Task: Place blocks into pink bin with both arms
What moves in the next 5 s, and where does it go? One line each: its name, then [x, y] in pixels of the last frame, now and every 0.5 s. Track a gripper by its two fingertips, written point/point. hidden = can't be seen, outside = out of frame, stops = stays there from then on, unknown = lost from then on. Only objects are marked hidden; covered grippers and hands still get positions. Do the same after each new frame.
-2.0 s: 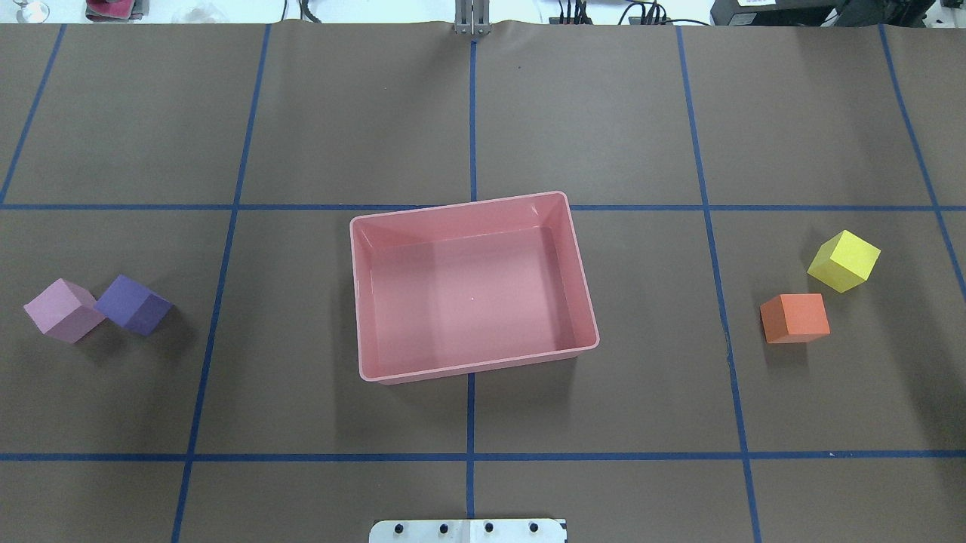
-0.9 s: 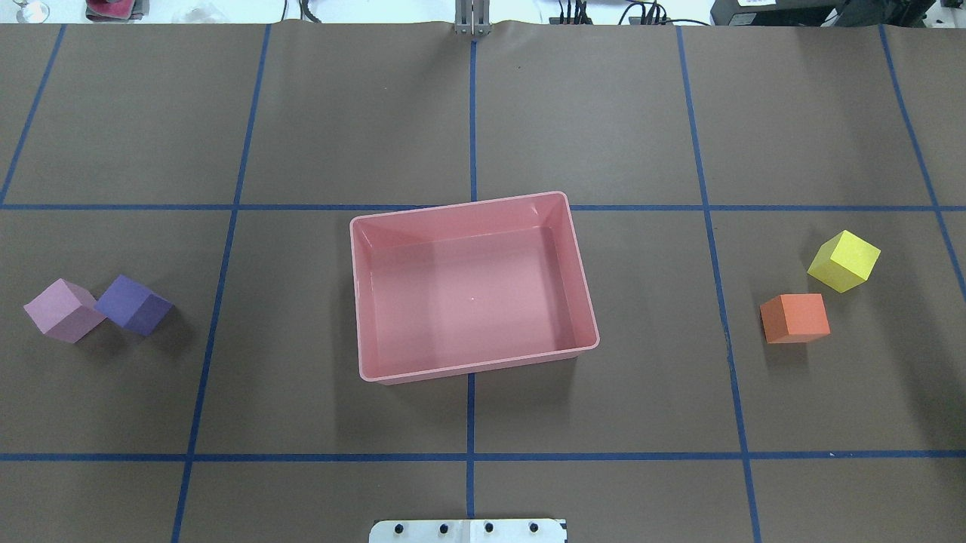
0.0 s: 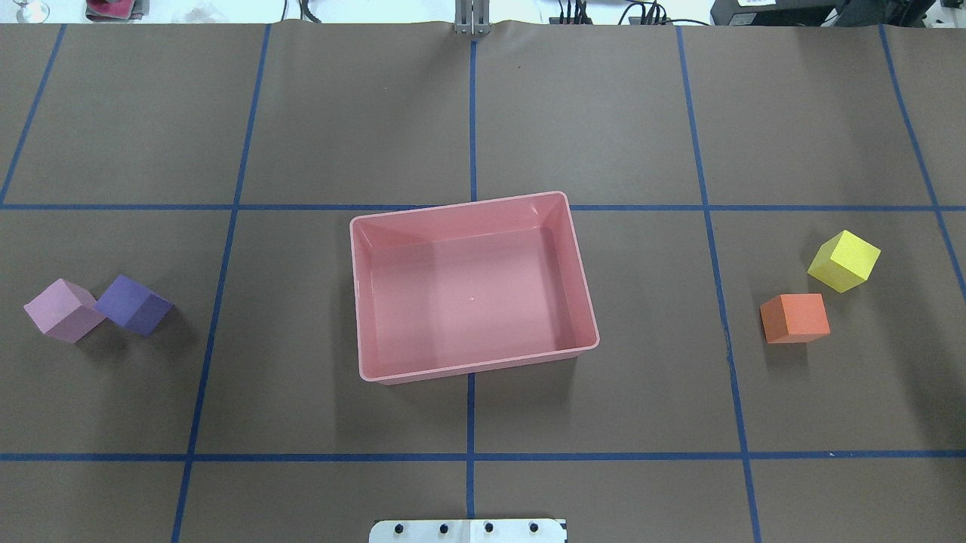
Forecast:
light pink block: [65, 311] [65, 311] [65, 311] [65, 311] [65, 311] [65, 311] [65, 311] [57, 302] [48, 291] [39, 281] [114, 207]
robot's left gripper: outside outside outside/[50, 246] [5, 305]/[64, 274] [12, 312]/[70, 280] [19, 313]/[77, 283] [26, 320]/[84, 290] [35, 331]/[92, 303] [40, 331]/[80, 310] [23, 302]/[60, 283] [88, 221]/[127, 201]

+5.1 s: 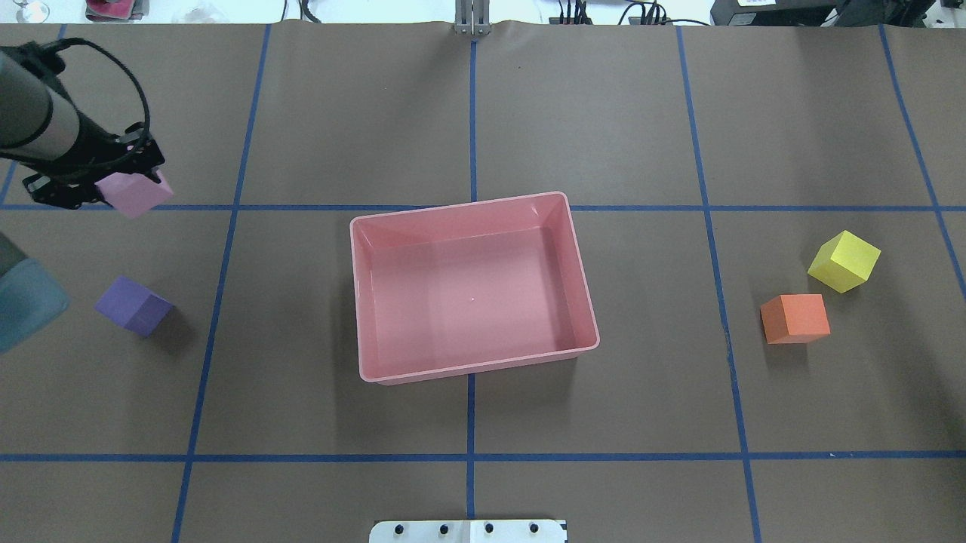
light pink block: [133, 189] [264, 164] [388, 207] [402, 220] [404, 224] [407, 227] [413, 233] [462, 266] [490, 282] stops
orange block: [794, 318] [794, 318] [794, 318] [794, 318] [794, 318] [794, 318] [793, 318] [786, 320] [789, 303] [748, 269] [684, 228]
robot's left gripper: [114, 200]/[154, 181] [249, 172]/[290, 149] [368, 220]/[407, 195] [383, 234]/[421, 209] [385, 237]/[423, 213] [385, 238]/[423, 213] [411, 250]/[448, 227] [438, 265]/[483, 236] [422, 264]/[482, 227] [314, 249]/[388, 228] [185, 233]/[264, 225]
robot's right gripper: outside [887, 213]/[943, 222] [787, 254]/[843, 260] [776, 289]/[832, 290] [778, 302]/[833, 300] [766, 316]/[821, 312] [764, 318]/[818, 314] [765, 318]/[812, 315] [773, 304]/[809, 302] [748, 256]/[784, 258] [671, 206]/[711, 209]

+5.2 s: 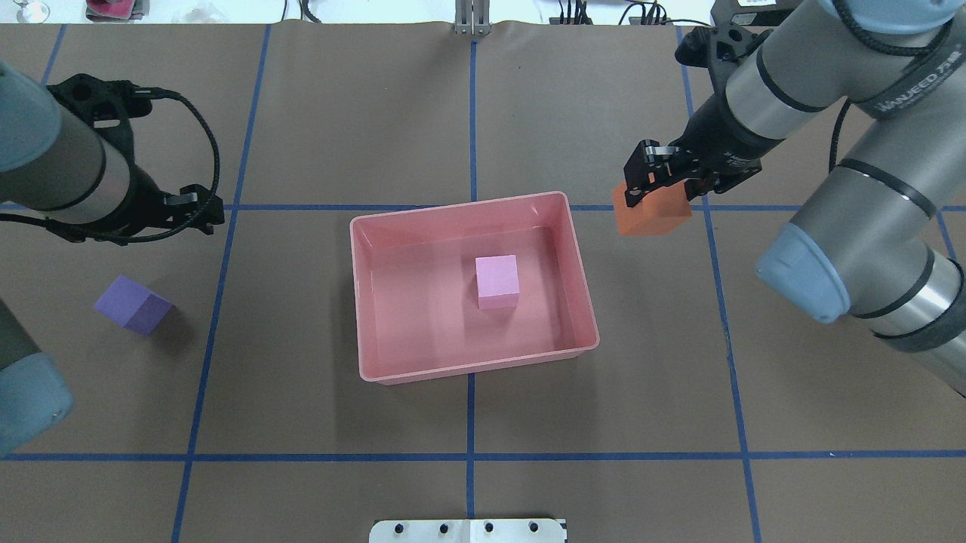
orange block: [652, 208] [573, 231] [513, 249] [475, 261] [464, 268] [461, 270] [462, 271] [463, 272] [463, 276] [457, 285] [427, 281]
robot's left gripper: [133, 236]/[212, 227] [68, 267]/[145, 247] [58, 268]/[125, 235] [67, 278]/[126, 239] [92, 297]/[146, 258] [95, 307]/[147, 266] [86, 318]/[137, 277] [94, 324]/[143, 282] [106, 330]/[154, 288] [109, 331]/[157, 290] [117, 323]/[150, 295]
robot's right gripper: [632, 201]/[674, 202] [550, 226]/[595, 223] [488, 243]/[534, 239] [449, 256]/[495, 251] [438, 263]/[483, 257] [436, 265]/[482, 259] [436, 266]/[481, 260] [439, 268]/[484, 261] [440, 271]/[484, 265] [437, 282]/[481, 275] [417, 280]/[480, 272]

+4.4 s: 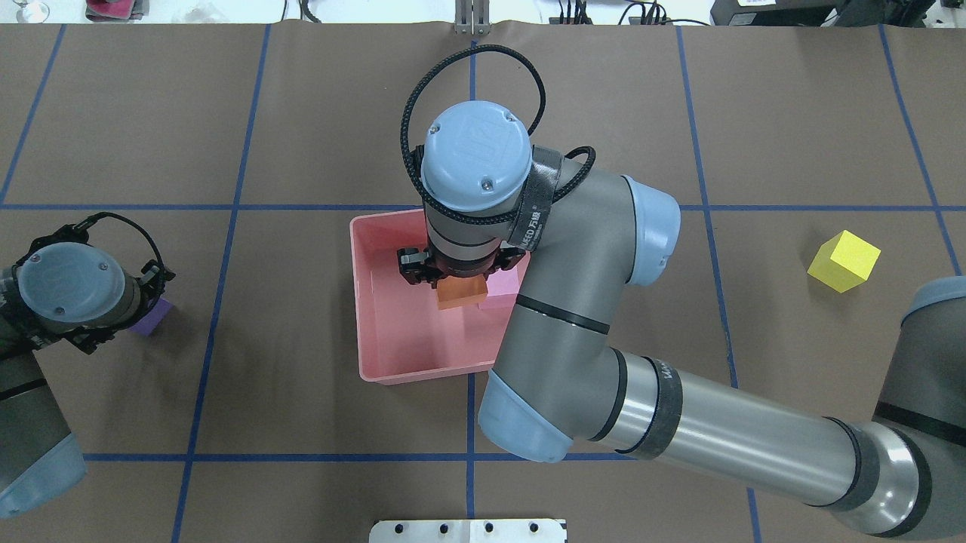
purple block: [133, 305] [132, 304] [125, 292] [129, 242] [249, 233] [365, 277] [407, 291] [432, 312] [410, 331] stops
orange block: [460, 285] [430, 281] [411, 278] [409, 276] [409, 276] [409, 276] hidden hidden hidden hidden hidden
robot's left gripper: [109, 331]/[157, 290] [117, 324]/[150, 296] [108, 306]/[141, 279] [100, 241]/[138, 212] [216, 231]/[259, 205] [342, 281]/[385, 261] [384, 308]/[427, 294] [400, 310]/[446, 296] [394, 310]/[460, 291] [395, 307]/[461, 289] [392, 300]/[459, 285]
robot's right gripper: [437, 281]/[481, 274] [419, 281]/[481, 273] [410, 274]/[477, 267] [477, 229]/[543, 227] [614, 174]/[678, 166] [722, 171]/[781, 150] [805, 187]/[857, 157] [841, 214]/[889, 182] [867, 239]/[908, 203] [866, 251]/[900, 215] [860, 256]/[892, 221]

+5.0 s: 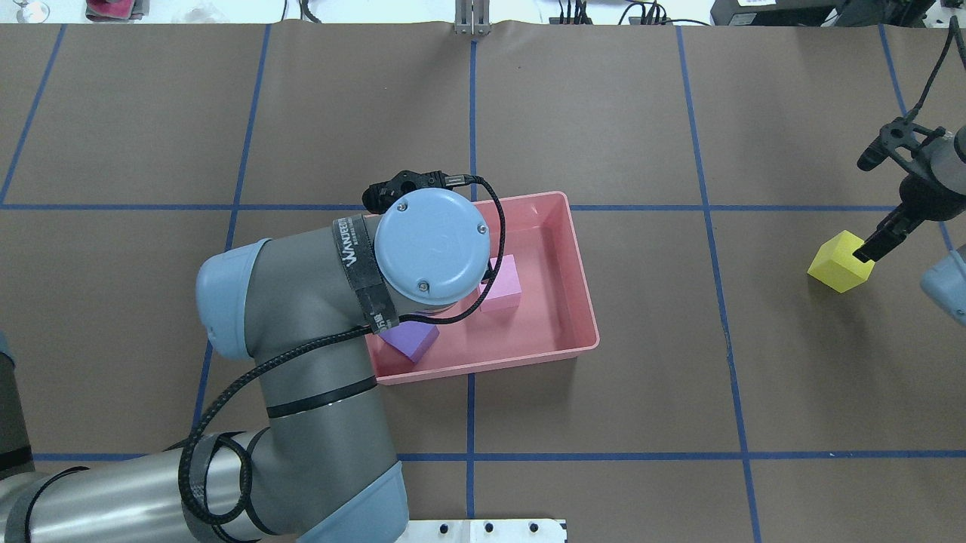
yellow block: [844, 261] [844, 261] [844, 261] [843, 260] [832, 233] [727, 206] [621, 185] [545, 233] [490, 282] [470, 320] [489, 339]
robot's left gripper: [393, 301]/[459, 285] [390, 295]/[457, 279] [389, 292]/[456, 278] [389, 292]/[456, 278] [357, 273]/[429, 261] [248, 228]/[324, 229] [149, 182]/[225, 197] [9, 141]/[86, 171] outside/[19, 171] outside/[8, 174] outside
robot's right gripper: [861, 256]/[893, 220] [851, 265]/[881, 230] [843, 281]/[872, 246] [835, 281]/[859, 254] [828, 245]/[849, 227] [768, 162]/[799, 152] [601, 189]/[642, 187] [487, 265]/[528, 263] [451, 298]/[493, 295] [446, 286]/[511, 282] [602, 195]/[668, 191]

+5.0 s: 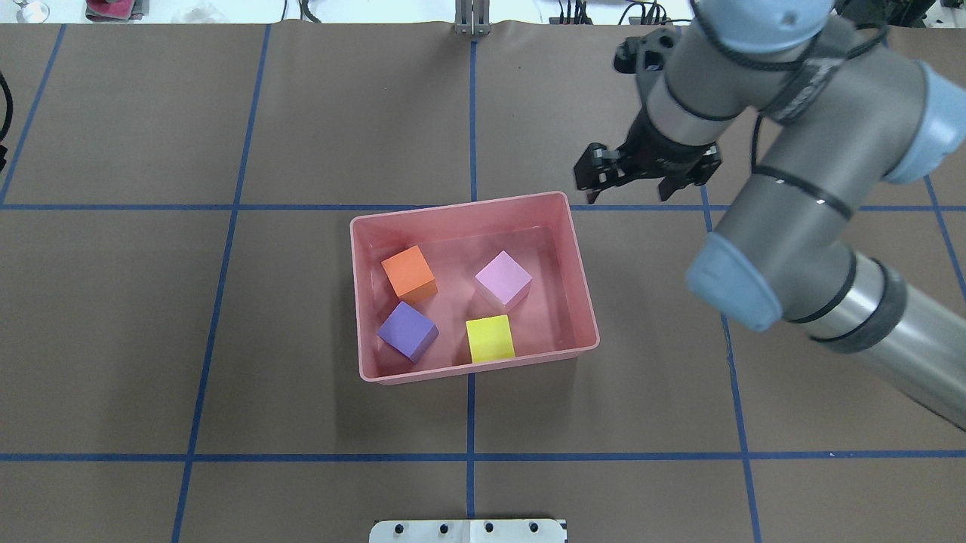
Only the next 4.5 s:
robot's right gripper: [589, 200]/[655, 197] [819, 163]/[880, 145] outside outside outside outside outside outside stops

